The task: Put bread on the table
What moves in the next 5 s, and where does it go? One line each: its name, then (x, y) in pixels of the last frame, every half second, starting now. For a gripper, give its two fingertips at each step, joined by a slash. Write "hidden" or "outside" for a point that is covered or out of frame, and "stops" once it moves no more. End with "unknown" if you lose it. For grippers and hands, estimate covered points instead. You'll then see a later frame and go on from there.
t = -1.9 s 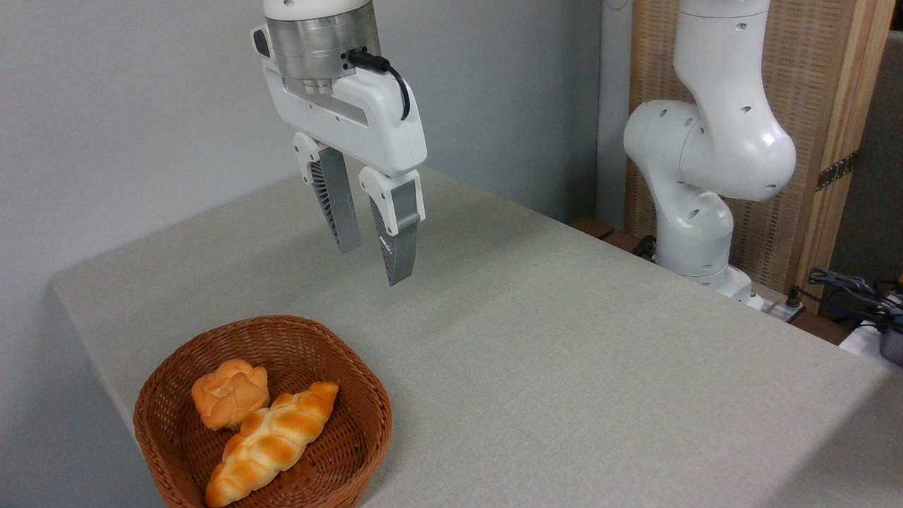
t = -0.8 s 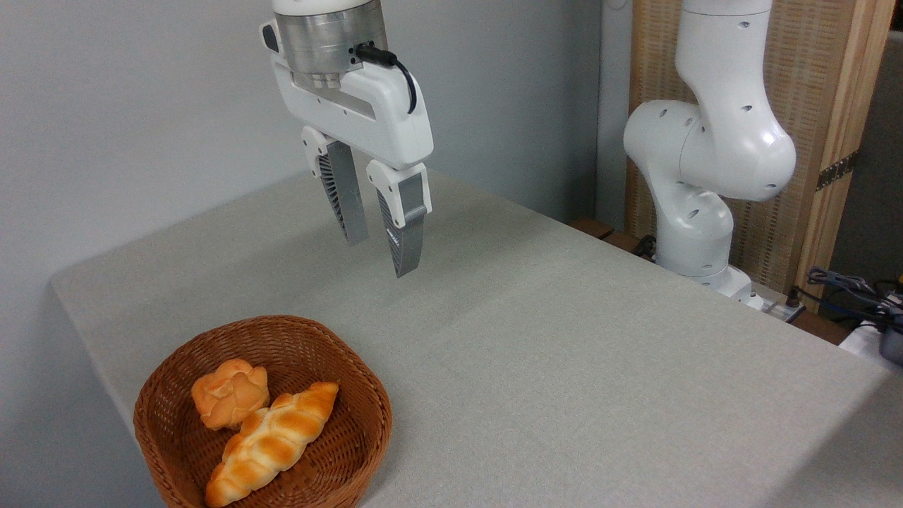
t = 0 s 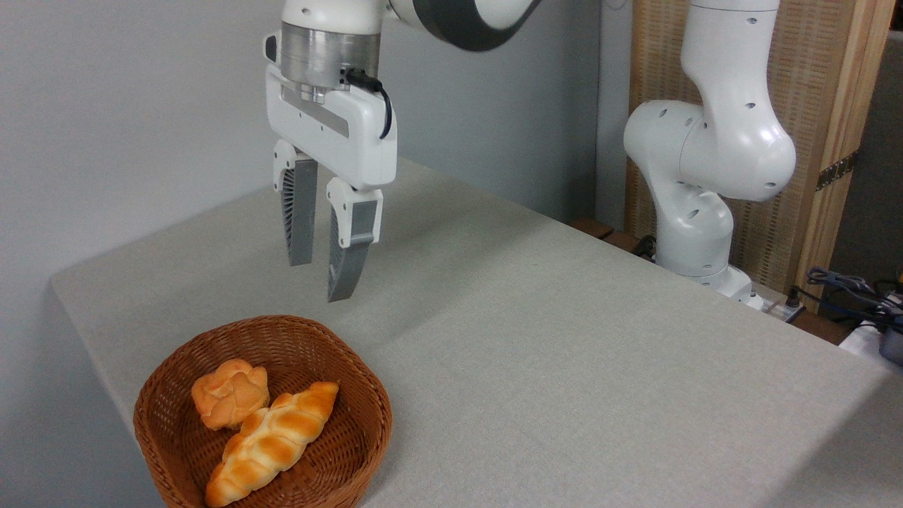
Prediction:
round knotted bread roll: (230, 394) (230, 394) (230, 394) (230, 394) (230, 394) (230, 394) (230, 394) (230, 394) (222, 404) (219, 408) (202, 409)
robot gripper: (301, 262)/(339, 299) (282, 295)/(317, 334) (295, 327)/(321, 367) (284, 341)/(308, 384) (246, 330)/(264, 373) (223, 344)/(231, 388) (238, 363)/(237, 405) (247, 372)/(239, 414) (236, 382)/(226, 416) (231, 388)/(223, 414) (214, 389)/(207, 411)

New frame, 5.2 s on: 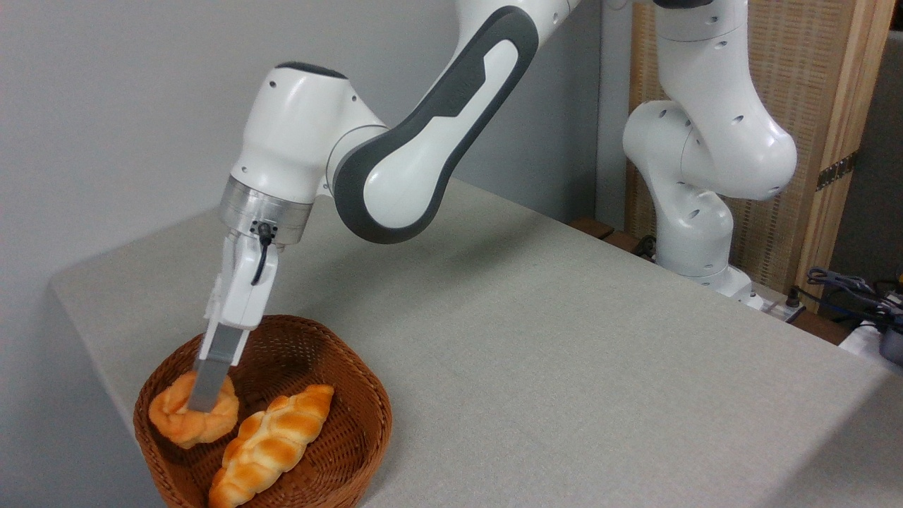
round knotted bread roll: (193, 409) (232, 359) (277, 325) (330, 315) (384, 306) (410, 303) (417, 305) stops
robot gripper: (206, 389)/(199, 409) (240, 339)/(237, 357) (281, 306)/(281, 323) (332, 298)/(333, 315) (382, 290)/(385, 307) (399, 284)/(405, 304) (393, 281)/(402, 306) (360, 263)/(383, 288) (311, 238)/(349, 264) (282, 222)/(326, 249) (288, 214)/(334, 241)

